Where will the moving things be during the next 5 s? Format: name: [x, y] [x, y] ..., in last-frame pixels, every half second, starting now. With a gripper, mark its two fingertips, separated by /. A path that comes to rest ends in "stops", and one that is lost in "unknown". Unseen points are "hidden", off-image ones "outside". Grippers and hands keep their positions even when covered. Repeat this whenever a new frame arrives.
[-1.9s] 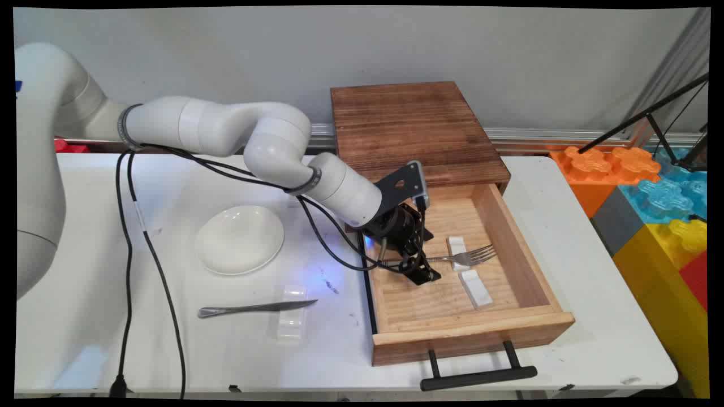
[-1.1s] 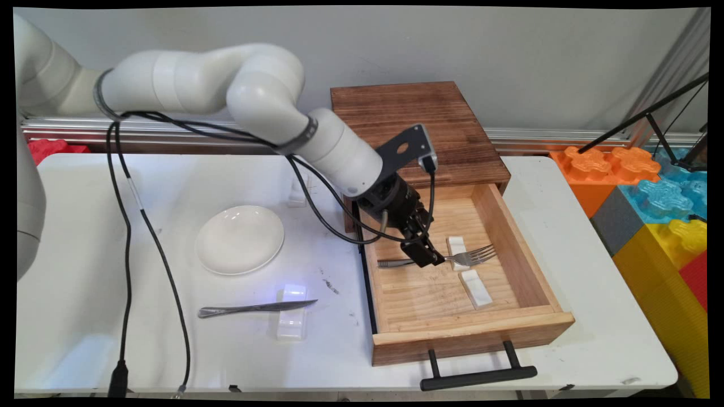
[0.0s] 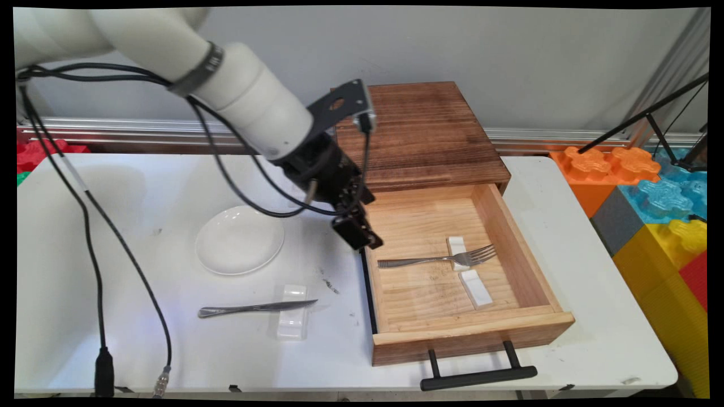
black robot gripper: [379, 244]/[371, 200] [334, 251]/[332, 205] [282, 268]/[286, 220] [244, 286]/[254, 237] [229, 303]/[241, 254] [231, 312]/[241, 265] [235, 317]/[244, 270] [238, 319]/[246, 277] [241, 316]/[246, 286] [244, 312]/[247, 296] [246, 310]/[248, 302]

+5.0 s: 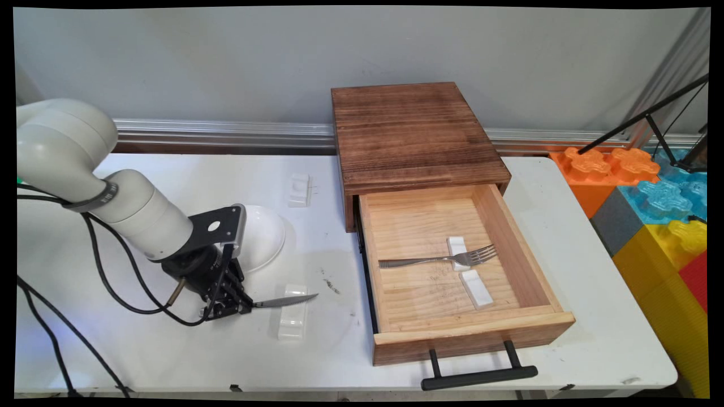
silver table knife: [260, 305] [261, 301] [260, 287] [258, 270] [290, 260] [330, 252] [372, 246] [412, 248] [441, 250] [458, 257] [462, 271]
black robot gripper: [246, 310]/[248, 302] [247, 306]/[250, 298] [245, 293]/[248, 285] [243, 276]/[247, 268] [275, 266]/[277, 258] [316, 259]/[316, 250] [357, 253]/[356, 244] [396, 255]/[394, 246] [426, 258]/[423, 249] [445, 265]/[441, 256] [450, 279]/[447, 270]

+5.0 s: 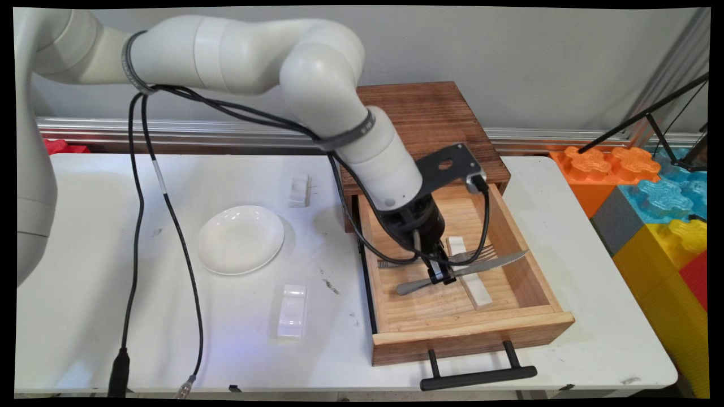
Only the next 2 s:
silver table knife: [462, 271] [455, 282] [449, 287] [446, 294] [446, 300]
black robot gripper: [450, 279]/[447, 270] [444, 289]/[440, 281] [438, 293]/[435, 285] [438, 302]/[434, 287] [441, 310]/[436, 287]

